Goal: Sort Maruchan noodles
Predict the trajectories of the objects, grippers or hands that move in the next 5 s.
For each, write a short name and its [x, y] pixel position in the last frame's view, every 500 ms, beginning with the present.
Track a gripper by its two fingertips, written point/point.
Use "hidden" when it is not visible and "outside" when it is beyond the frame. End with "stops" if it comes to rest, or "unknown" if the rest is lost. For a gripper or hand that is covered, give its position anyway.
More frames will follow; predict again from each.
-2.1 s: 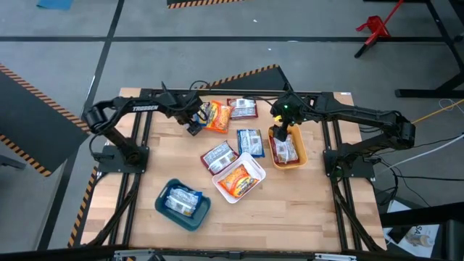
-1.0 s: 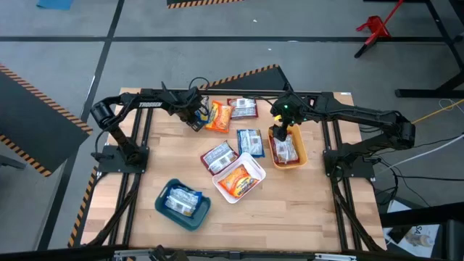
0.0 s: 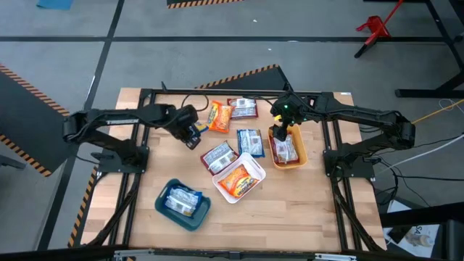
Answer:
blue and yellow noodle packet: [196, 128] [193, 148] [189, 169] [188, 186] [189, 200] [190, 205] [191, 206] [191, 207] [191, 207] [185, 208] [181, 209]
blue and white noodle packet: [183, 201] [183, 201] [183, 201] [183, 201] [183, 201] hidden hidden hidden [181, 202] [175, 206] [170, 209]
teal plastic basket: [183, 205] [183, 205] [183, 205] [183, 205] [183, 205] [183, 205] [183, 205] [183, 205] [183, 205] [177, 208] [173, 210]
robot's left gripper: [192, 139]/[192, 139] [189, 161]/[189, 161] [188, 176]/[188, 176] [182, 196]/[182, 196] [184, 206]/[184, 206] [184, 216]/[184, 216] [187, 217]/[190, 218] [195, 209]/[197, 210] [194, 197]/[195, 198] [189, 204]/[189, 204] [178, 209]/[178, 209]
robot's right gripper: [270, 128]/[275, 115] [270, 127]/[275, 115] [269, 127]/[275, 114] [270, 128]/[275, 114] [269, 128]/[274, 115] [269, 129]/[274, 116] [269, 129]/[274, 116] [261, 131]/[264, 118] [255, 147]/[257, 132] stops

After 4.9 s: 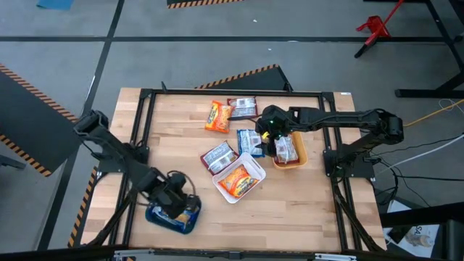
blue and white noodle packet: [250, 143] [250, 143] [250, 143] [250, 143] [250, 143] [250, 143] [250, 143] [250, 143] [250, 143] [248, 143] [239, 142]
robot's left gripper: [186, 206]/[186, 206] [163, 212]/[163, 212] [171, 213]/[171, 213] [190, 166]/[190, 166] [200, 126]/[202, 127] [219, 115]/[222, 122] [234, 125]/[235, 134] [232, 130]/[233, 139] [205, 121]/[208, 130] [190, 111]/[195, 120] [184, 114]/[189, 122]
robot's right gripper: [255, 146]/[257, 132] [256, 145]/[257, 130] [256, 145]/[257, 130] [254, 141]/[256, 126] [254, 141]/[257, 126] [260, 128]/[265, 114] [271, 111]/[280, 98] [264, 118]/[272, 106] [255, 134]/[260, 121] [253, 145]/[256, 131] [231, 145]/[233, 131]

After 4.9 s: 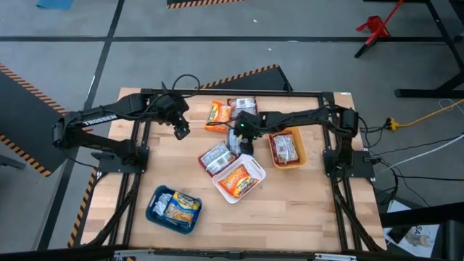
blue and white noodle packet: [239, 141] [237, 142] [237, 142] [227, 144] [218, 145] [218, 145] [218, 146] [222, 144] [223, 141] [219, 142] [208, 155]
dark red noodle packet: [217, 159] [213, 161] [213, 161] [204, 166] [197, 170] stops
robot's left gripper: [183, 114]/[188, 123] [185, 114]/[191, 122] [185, 113]/[191, 121] [186, 113]/[191, 121] [191, 126]/[197, 133] [204, 139]/[209, 146] [208, 149]/[213, 156] [210, 146]/[214, 152] [216, 150]/[216, 150] [215, 147]/[215, 147] [201, 164]/[201, 164]
robot's right gripper: [239, 145]/[241, 132] [235, 127]/[239, 113] [252, 140]/[257, 127] [222, 143]/[224, 130] [236, 133]/[238, 119] [258, 104]/[264, 90] [276, 90]/[284, 76] [276, 95]/[283, 81] [276, 95]/[283, 81] [276, 95]/[282, 80] [274, 93]/[280, 78]

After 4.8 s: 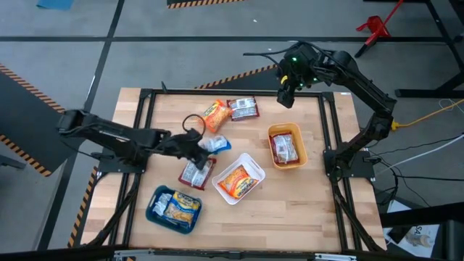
blue and white noodle packet: [215, 145] [197, 169] [182, 189] [184, 196] [185, 202] [186, 207] stops
robot's left gripper: [211, 153]/[211, 153] [185, 175]/[185, 175] [168, 200]/[168, 200] [161, 213]/[161, 213] [172, 221]/[172, 221] [178, 221]/[180, 222] [182, 217]/[185, 218] [185, 176]/[187, 176] [186, 166]/[188, 166] [165, 141]/[168, 141] [161, 131]/[163, 131]
robot's right gripper: [274, 93]/[281, 79] [273, 93]/[280, 78] [273, 94]/[279, 79] [272, 95]/[277, 80] [272, 95]/[277, 80] [271, 98]/[275, 84] [261, 112]/[263, 99] [225, 163]/[225, 149] [203, 188]/[202, 177] [199, 181]/[199, 181] [193, 183]/[193, 183]

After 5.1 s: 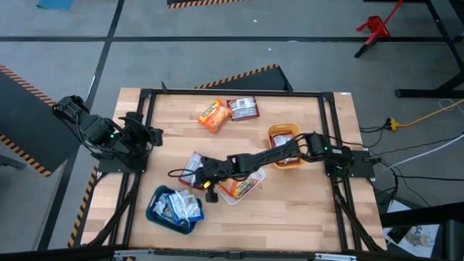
blue and white noodle packet: [186, 206] [185, 209] stops
dark red noodle packet: [197, 170] [197, 170] [197, 170] [197, 170] [197, 170] [197, 170] [197, 170] [198, 170] [202, 172] [209, 159] [217, 137]
robot's left gripper: [160, 131]/[163, 131] [160, 130]/[163, 131] [160, 130]/[163, 130] [159, 129]/[162, 130] [164, 136]/[168, 138] [184, 147]/[191, 154] [189, 151]/[198, 156] [197, 156]/[205, 161] [202, 159]/[203, 159] [211, 151]/[211, 151] [218, 127]/[218, 127]
robot's right gripper: [194, 185]/[194, 185] [193, 194]/[193, 194] [189, 200]/[189, 200] [197, 181]/[197, 181] [230, 131]/[230, 131] [261, 125]/[262, 114] [264, 124]/[267, 109] [265, 123]/[268, 109] [267, 121]/[270, 107] [290, 105]/[296, 91] [313, 99]/[319, 86]

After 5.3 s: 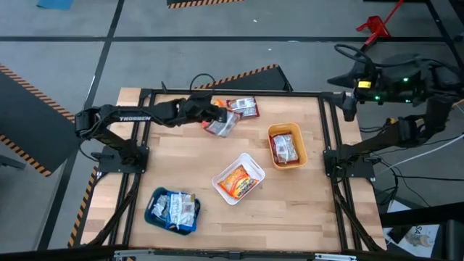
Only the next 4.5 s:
dark red noodle packet: [222, 122] [247, 120] [273, 123] [290, 139] [291, 147] [285, 150] stops
robot's left gripper: [225, 111]/[225, 111] [244, 107]/[244, 107] [268, 112]/[268, 112] [294, 125]/[294, 125] [288, 138]/[288, 137] [283, 123]/[286, 122] [271, 92]/[273, 92] [250, 88]/[253, 92] [250, 93]/[255, 101] [246, 101]/[252, 109]
robot's right gripper: [321, 95]/[327, 83] [326, 95]/[333, 81] [324, 98]/[331, 85] [329, 101]/[336, 88] [337, 102]/[345, 90] [328, 112]/[335, 100] [300, 128]/[307, 117] [283, 128]/[291, 118] stops

